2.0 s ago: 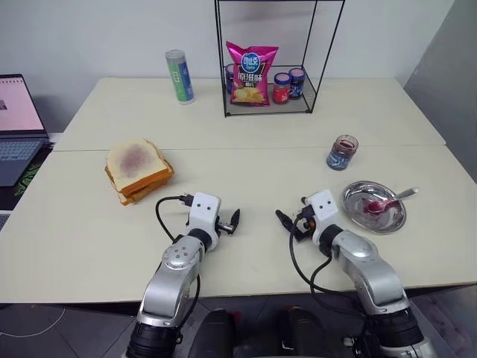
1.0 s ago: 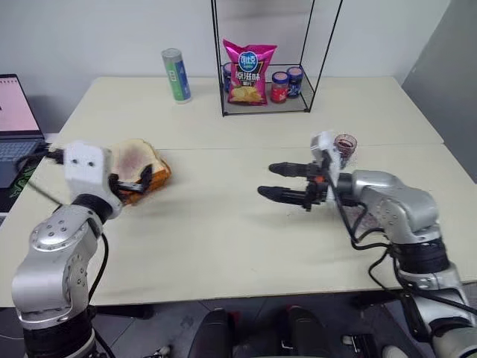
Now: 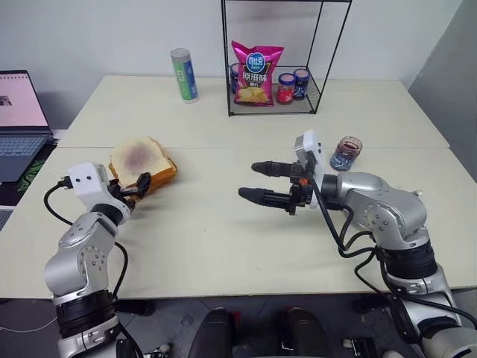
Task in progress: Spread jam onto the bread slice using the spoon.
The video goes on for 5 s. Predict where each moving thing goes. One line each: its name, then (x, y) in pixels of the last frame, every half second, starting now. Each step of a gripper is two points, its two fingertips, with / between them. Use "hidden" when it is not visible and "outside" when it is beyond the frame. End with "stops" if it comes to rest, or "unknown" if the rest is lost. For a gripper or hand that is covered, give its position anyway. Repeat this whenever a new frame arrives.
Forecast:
bread slice: (139, 160) (140, 157) (136, 155) (132, 153) (130, 153) (128, 163) (129, 162) (128, 157) (151, 116) (250, 176) (255, 193)
left gripper: (148, 174)/(117, 179) (141, 170)/(123, 174) (132, 165)/(123, 168) (124, 159)/(116, 162) (119, 160)/(113, 163) (124, 177)/(118, 181) (125, 176)/(115, 181) (118, 166)/(113, 169) (148, 117)/(142, 120) (241, 177)/(237, 179) (246, 201)/(241, 200)
right gripper: (238, 192)/(251, 166) (244, 187)/(258, 163) (245, 188)/(259, 164) (245, 190)/(260, 166) (246, 191)/(260, 167) (247, 192)/(261, 168) (246, 191)/(260, 168) (244, 193)/(257, 169) (254, 183)/(270, 159) (290, 210)/(308, 186) (284, 211)/(308, 189)

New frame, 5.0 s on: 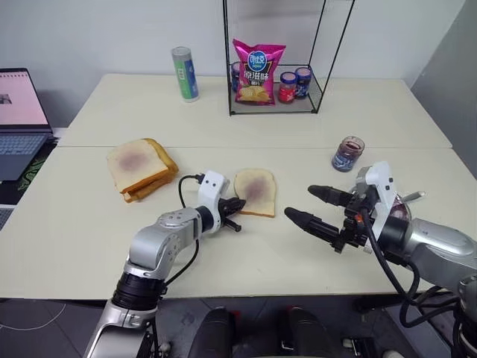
metal spoon: (397, 204) (397, 204) hidden (397, 204) (393, 202) (392, 203) (392, 203) (394, 205) (398, 207) (401, 192) (382, 159)
left gripper: (246, 201)/(241, 200) (246, 213)/(232, 204) (250, 206)/(232, 184) (282, 202)/(267, 169) (322, 212)/(313, 174) (327, 216)/(319, 177) (325, 219)/(316, 180) (323, 218)/(314, 181) (322, 217)/(311, 180) (317, 210)/(305, 175) (315, 192)/(297, 162)
right gripper: (284, 211)/(308, 189) (276, 205)/(298, 183) (293, 182)/(318, 168) (344, 169)/(365, 165) (399, 186)/(410, 185) (405, 186)/(411, 186) (403, 182)/(407, 180) (403, 182)/(407, 180) (404, 185)/(407, 182) (407, 167)/(410, 163) (389, 136)/(392, 132)

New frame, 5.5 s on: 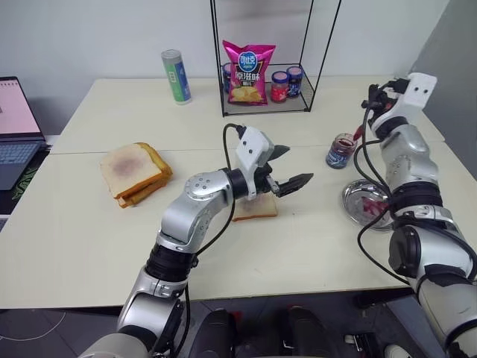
metal spoon: (363, 125) (352, 132) (350, 136) (351, 135) (355, 134) (356, 133) (356, 131) (350, 133) (353, 135) (356, 130) (353, 120)
left gripper: (314, 175)/(290, 148) (309, 175)/(285, 148) (303, 175)/(279, 149) (303, 173)/(279, 148) (304, 171)/(279, 146) (305, 171)/(281, 145) (305, 171)/(281, 145) (303, 170)/(279, 144) (306, 170)/(282, 144) (305, 170)/(281, 144) (299, 171)/(276, 145)
right gripper: (370, 104)/(373, 101) (356, 108)/(358, 105) (352, 114)/(355, 111) (358, 118)/(361, 114) (367, 114)/(370, 111) (368, 111)/(371, 107) (367, 107)/(371, 104) (358, 113)/(361, 109) (370, 114)/(374, 110) (378, 108)/(383, 104) (378, 97)/(388, 91)

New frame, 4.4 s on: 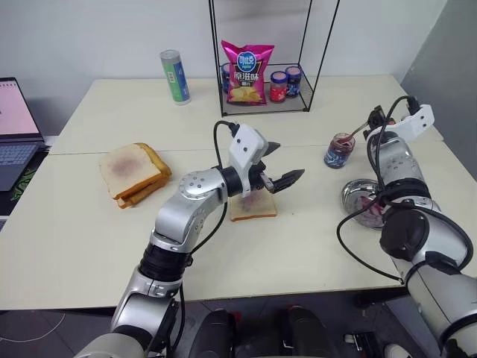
bread slice: (253, 197) (253, 197) (245, 197) (248, 196) (247, 196) stops
metal spoon: (355, 132) (361, 124) (321, 104) (251, 155) (251, 183) (253, 154) (258, 174) (256, 174) (253, 175) (249, 172) (244, 170)
left gripper: (305, 170)/(281, 144) (306, 168)/(282, 142) (273, 181)/(252, 154) (227, 218)/(200, 195) (224, 217)/(197, 197) (222, 215)/(196, 194) (226, 211)/(200, 190) stops
right gripper: (376, 110)/(379, 106) (387, 104)/(396, 96) (343, 72)/(355, 72) (242, 122)/(247, 119) (230, 158)/(236, 155) (250, 119)/(256, 116) (261, 145)/(264, 142) (259, 146)/(263, 143) (256, 147)/(259, 144) (250, 144)/(254, 141) (244, 141)/(248, 138)

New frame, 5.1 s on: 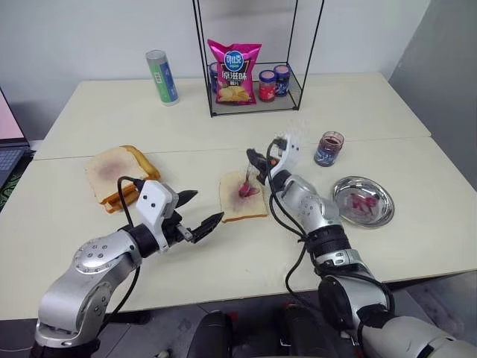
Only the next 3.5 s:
metal spoon: (247, 179) (254, 176) (248, 175) (253, 182) (272, 166) (295, 159) (339, 179) (375, 195)
left gripper: (224, 213)/(198, 192) (224, 208)/(199, 186) (222, 210)/(196, 189) (222, 211)/(196, 190) (237, 204)/(214, 179) (269, 203)/(252, 171) (304, 211)/(290, 178) (332, 219)/(321, 183)
right gripper: (247, 151)/(251, 149) (256, 147)/(260, 144) (250, 145)/(254, 142) (254, 154)/(258, 152) (275, 135)/(279, 132) (303, 125)/(307, 122) (352, 153)/(357, 149) (391, 175)/(396, 172)

